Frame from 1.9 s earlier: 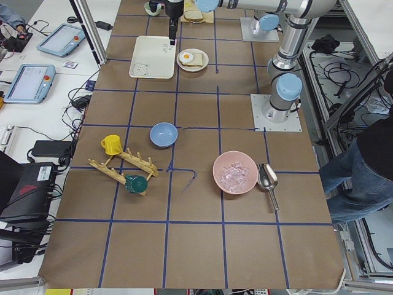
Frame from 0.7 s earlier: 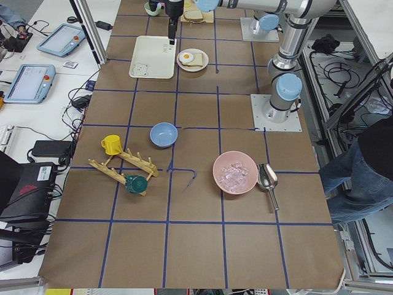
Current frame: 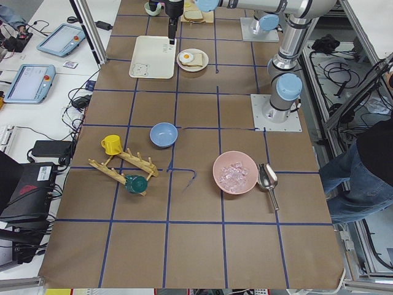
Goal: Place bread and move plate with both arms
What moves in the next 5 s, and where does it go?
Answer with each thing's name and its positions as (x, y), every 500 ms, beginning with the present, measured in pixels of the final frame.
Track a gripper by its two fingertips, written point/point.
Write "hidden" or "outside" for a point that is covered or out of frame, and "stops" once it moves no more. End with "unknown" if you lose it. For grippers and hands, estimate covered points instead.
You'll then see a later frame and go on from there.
robot's right gripper: outside outside outside outside (192, 11)/(192, 2) (193, 18)/(194, 9) (193, 21)/(194, 13) (193, 21)/(194, 13) (193, 20)/(193, 15) (192, 17)/(192, 15) (189, 13)/(189, 12)

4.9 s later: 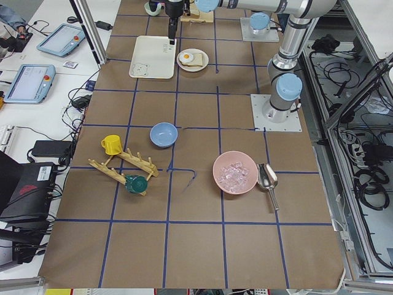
top bread slice: (192, 12) (191, 7) (189, 6) (187, 5) (186, 14) (187, 36) (189, 45) (192, 51) (193, 54) stops
robot's right gripper: (189, 14)/(190, 12) (188, 9)/(188, 9) outside outside (181, 15)/(181, 14) (186, 35)/(186, 34) (188, 47)/(188, 46) (190, 52)/(190, 51) (190, 53)/(191, 52) (185, 52)/(190, 43) (175, 26)/(180, 17)

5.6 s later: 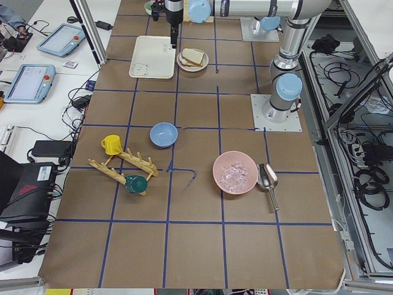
top bread slice: (193, 57) (193, 57) (193, 57) hidden hidden hidden (189, 51) (182, 44) (172, 36) (162, 39) (153, 42)
round cream plate: (193, 60) (193, 60) (193, 60) (193, 60) (193, 60) (193, 60) (190, 56) (183, 48) (173, 40) (163, 43) (154, 46)
bottom bread slice: (193, 60) (193, 60) (193, 60) (193, 60) (193, 60) (193, 60) (189, 56) (182, 48) (172, 40) (162, 43) (153, 47)
robot's left gripper: (175, 49)/(175, 36) (183, 58)/(183, 45) (191, 66)/(191, 54) (191, 73)/(191, 61) (193, 76)/(192, 66) (194, 73)/(193, 70) (192, 67)/(192, 66) (188, 60)/(188, 59) (175, 50)/(175, 49) (157, 51)/(157, 50) (150, 57)/(150, 56)

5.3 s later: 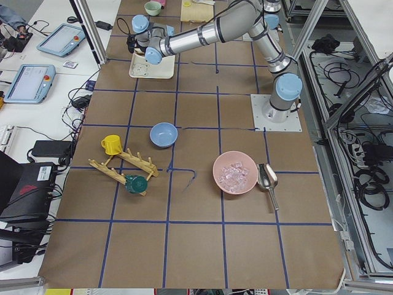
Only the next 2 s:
robot's left gripper: (150, 59)/(150, 59) (151, 62)/(151, 61) (149, 65)/(148, 56) (152, 58)/(151, 45) (166, 46)/(168, 34)

